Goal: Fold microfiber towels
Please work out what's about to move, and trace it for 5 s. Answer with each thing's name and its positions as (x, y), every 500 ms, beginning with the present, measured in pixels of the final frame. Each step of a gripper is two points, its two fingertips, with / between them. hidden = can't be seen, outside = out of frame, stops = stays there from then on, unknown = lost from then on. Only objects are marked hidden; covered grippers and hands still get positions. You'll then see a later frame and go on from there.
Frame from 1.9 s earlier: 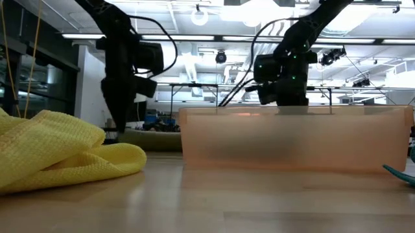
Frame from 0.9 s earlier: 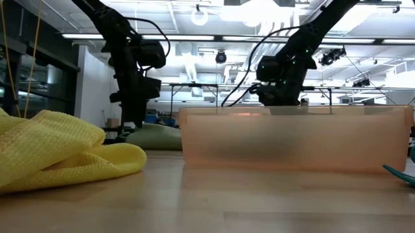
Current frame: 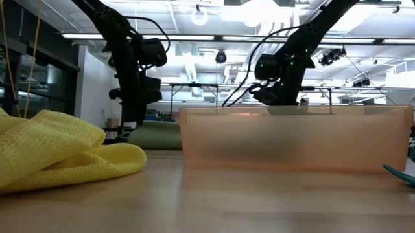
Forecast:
robot's left gripper: (140, 124)/(140, 124) (138, 123)/(139, 124) (138, 121)/(141, 123) (156, 111)/(161, 110) (147, 129)/(152, 130) (154, 125)/(157, 126) (158, 129)/(158, 129) (158, 142)/(158, 142) (156, 147)/(156, 147) (154, 148)/(154, 148) (157, 142)/(157, 142)
robot's right gripper: (274, 135)/(274, 135) (270, 134)/(270, 134) (268, 133)/(275, 134) (261, 107)/(266, 111) (252, 122)/(257, 128) (250, 132)/(259, 136) (254, 135)/(254, 135) (261, 148)/(261, 148) (268, 152)/(268, 152) (271, 143)/(271, 143) (286, 124)/(287, 124)

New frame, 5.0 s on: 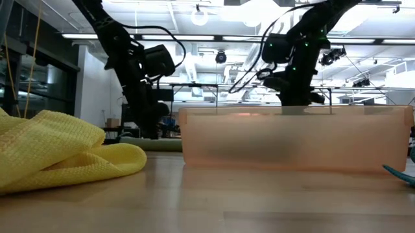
green microfiber towel: (207, 144) (207, 144) (207, 144) (208, 144) (210, 144) (213, 144) (222, 144) (229, 144) (234, 145) (239, 145) (239, 145)
robot's left gripper: (157, 142)/(157, 142) (155, 143)/(155, 143) (156, 143)/(156, 143) (156, 142)/(156, 142) (157, 141)/(157, 141) (160, 126)/(160, 126) (160, 78)/(160, 78) (153, 80)/(153, 80) (147, 97)/(147, 97) (145, 135)/(145, 135) (147, 146)/(147, 146)
robot's right gripper: (286, 124)/(287, 124) (299, 136)/(311, 139) (283, 136)/(298, 146) (276, 145)/(292, 156) (285, 152)/(294, 157) (296, 158)/(296, 158) (297, 154)/(297, 154) (314, 151)/(314, 151) (322, 141)/(322, 141) (307, 126)/(307, 126) (299, 115)/(299, 115)

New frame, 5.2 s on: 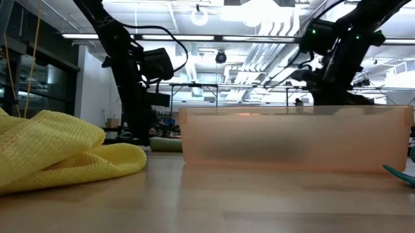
green microfiber towel: (239, 145) (239, 145) (240, 145) (241, 145) (243, 145) (245, 145) (252, 144) (270, 139) (272, 133) (261, 131) (241, 132)
robot's left gripper: (147, 146)/(147, 146) (147, 146)/(147, 146) (147, 146)/(147, 146) (147, 146)/(147, 146) (148, 145)/(148, 145) (148, 145)/(148, 145) (150, 114)/(150, 114) (147, 97)/(147, 97) (146, 110)/(146, 110) (151, 134)/(151, 134) (168, 146)/(168, 146)
robot's right gripper: (315, 124)/(315, 124) (323, 135)/(324, 135) (331, 138)/(349, 141) (323, 150)/(344, 156) (327, 156)/(342, 160) (337, 158)/(338, 159) (348, 156)/(348, 156) (349, 130)/(349, 130) (320, 103)/(320, 103) (300, 99)/(300, 99) (266, 108)/(266, 108)

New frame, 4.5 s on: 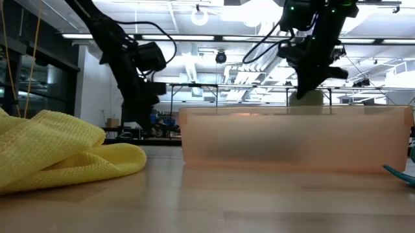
green microfiber towel: (261, 131) (241, 132) (221, 133) (200, 134) (199, 133) (199, 133) (199, 133) (200, 131) (200, 132) (196, 134) (193, 134)
robot's left gripper: (151, 134)/(151, 134) (168, 146)/(168, 146) (172, 146)/(172, 146) (173, 146)/(173, 146) (175, 132)/(175, 132) (145, 135)/(145, 135) (146, 153)/(146, 153) (159, 149)/(159, 149) (165, 151)/(165, 151) (165, 150)/(165, 150) (166, 144)/(166, 144)
robot's right gripper: (300, 99)/(300, 99) (266, 108)/(266, 108) (240, 110)/(240, 110) (212, 106)/(212, 106) (209, 102)/(209, 102) (209, 102)/(209, 102) (210, 103)/(210, 103) (207, 99)/(207, 99) (200, 97)/(200, 97) (183, 108)/(183, 108) (179, 108)/(183, 115)

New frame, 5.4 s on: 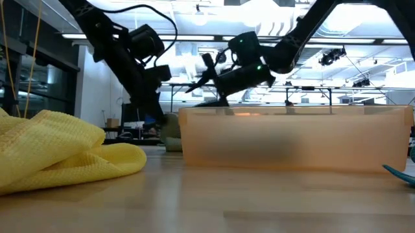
robot's left gripper: (165, 124)/(165, 124) (179, 96)/(179, 96) (201, 106)/(201, 106) (202, 123)/(202, 123) (196, 128)/(196, 128) (187, 116)/(187, 116) (182, 144)/(182, 144) (179, 144)/(179, 144) (178, 118)/(178, 118) (174, 127)/(174, 127) (174, 132)/(174, 132)
robot's right gripper: (187, 92)/(192, 105) (211, 84)/(218, 95) (253, 86)/(258, 93) (273, 87)/(279, 98) (275, 92)/(281, 102) (275, 92)/(281, 103) (275, 93)/(282, 103) (274, 92)/(282, 103) (272, 100)/(281, 111) (240, 125)/(250, 134) (235, 130)/(250, 144)

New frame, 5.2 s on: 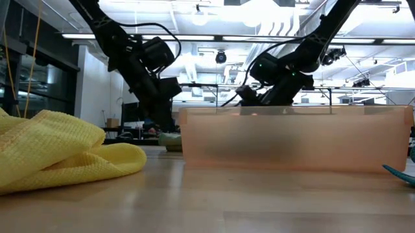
green microfiber towel: (192, 141) (192, 141) (190, 141) (190, 141) (202, 138) (240, 114) (215, 94) (178, 81) (171, 88) (231, 89) (267, 89)
translucent orange plastic bin: (296, 139) (296, 139) (296, 139) (296, 139) (296, 139) (296, 139) (296, 139) (296, 139) (300, 139) (324, 139) (349, 138)
robot's left gripper: (174, 132)/(174, 132) (172, 142)/(172, 142) (170, 144)/(170, 144) (172, 148)/(172, 148) (179, 112)/(179, 112) (178, 41)/(178, 41) (182, 33)/(182, 33) (180, 27)/(180, 27) (180, 26)/(180, 26) stops
robot's right gripper: (236, 131)/(253, 146) (235, 136)/(254, 151) (226, 130)/(243, 147) (223, 138)/(238, 152) (237, 134)/(237, 134) (252, 91)/(252, 91) (239, 64)/(239, 65) (199, 48)/(199, 48) (209, 65)/(209, 65) (272, 63)/(272, 63) (332, 76)/(332, 76)

